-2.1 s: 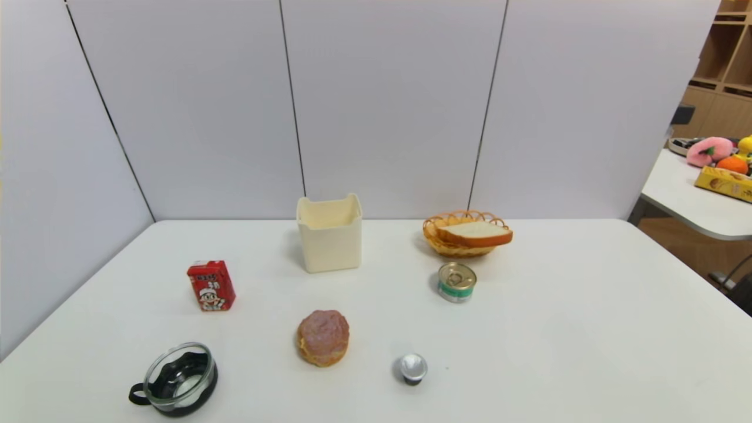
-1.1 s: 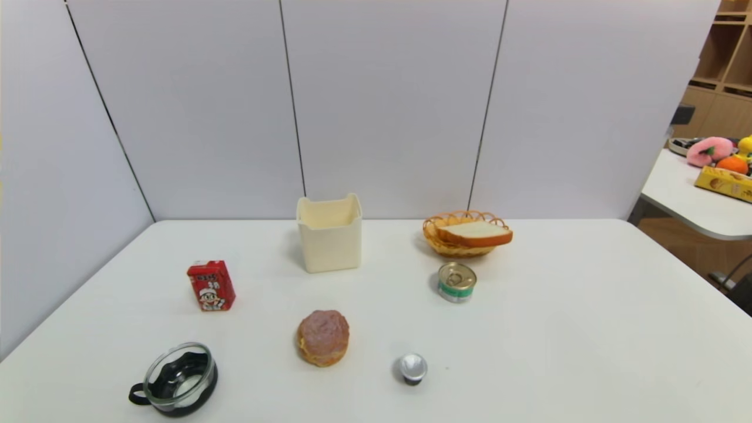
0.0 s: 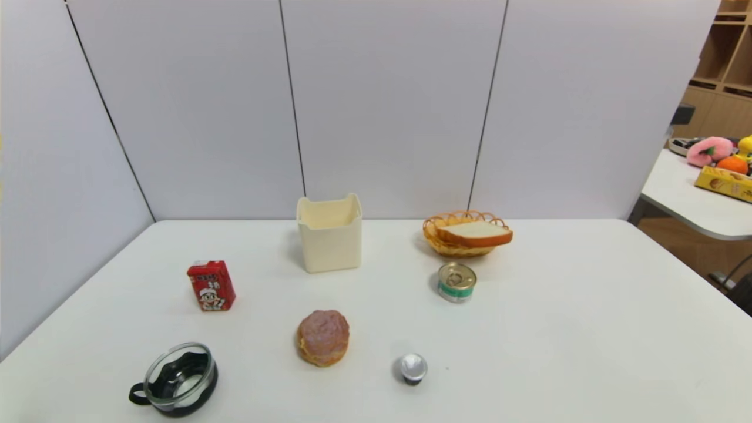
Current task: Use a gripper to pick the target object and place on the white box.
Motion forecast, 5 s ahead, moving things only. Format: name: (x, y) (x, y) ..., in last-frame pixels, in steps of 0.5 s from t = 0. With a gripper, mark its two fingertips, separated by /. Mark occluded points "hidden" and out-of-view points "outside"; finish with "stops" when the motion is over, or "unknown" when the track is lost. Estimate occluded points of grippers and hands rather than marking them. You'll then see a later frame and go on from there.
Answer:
robot's left gripper: outside (125, 280)/(172, 350) (300, 251)/(323, 318) (382, 229)/(404, 290) (443, 205)/(469, 261) (480, 208)/(511, 259) (479, 218)/(508, 265) (467, 207)/(492, 253) (465, 206)/(490, 250) (467, 212)/(487, 248) (477, 228)/(479, 233)

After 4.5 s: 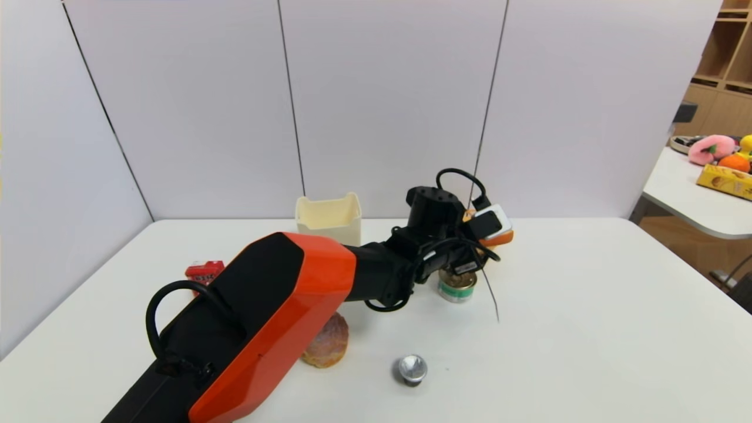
slice of bread: (475, 234) (473, 229) (471, 224) (459, 176) (402, 134) (334, 113) (318, 145) (330, 168) (335, 181) (336, 187) (333, 190)
robot's left gripper: (466, 211)/(488, 249) (477, 228)/(480, 233) (478, 221)/(480, 226) (469, 182)/(472, 187) (399, 122)/(403, 128) (328, 100)/(333, 105) (314, 128)/(319, 132) (331, 158)/(335, 161) (335, 172)/(340, 175) (338, 177)/(342, 180) (331, 180)/(335, 183)

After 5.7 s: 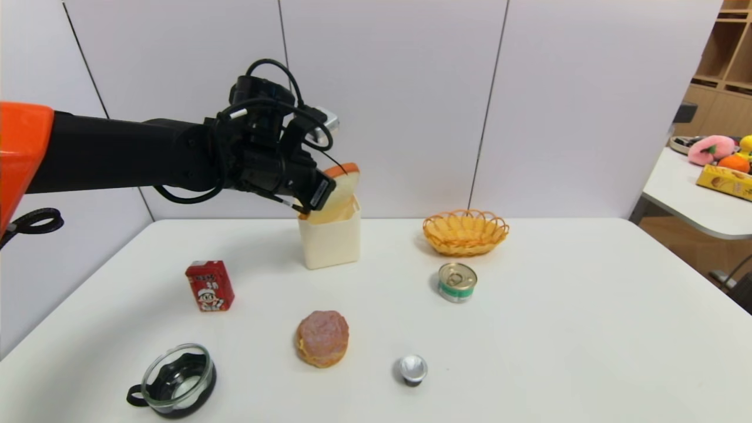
slice of bread: (329, 194) (334, 192) (332, 198) (328, 213) stops
robot's left gripper: (331, 181)/(335, 184) (335, 178)/(339, 181) (334, 180)/(340, 184) (325, 173)/(350, 191) (307, 156)/(342, 181) (194, 159)/(249, 205) outside/(42, 334) outside/(30, 402) outside outside outside

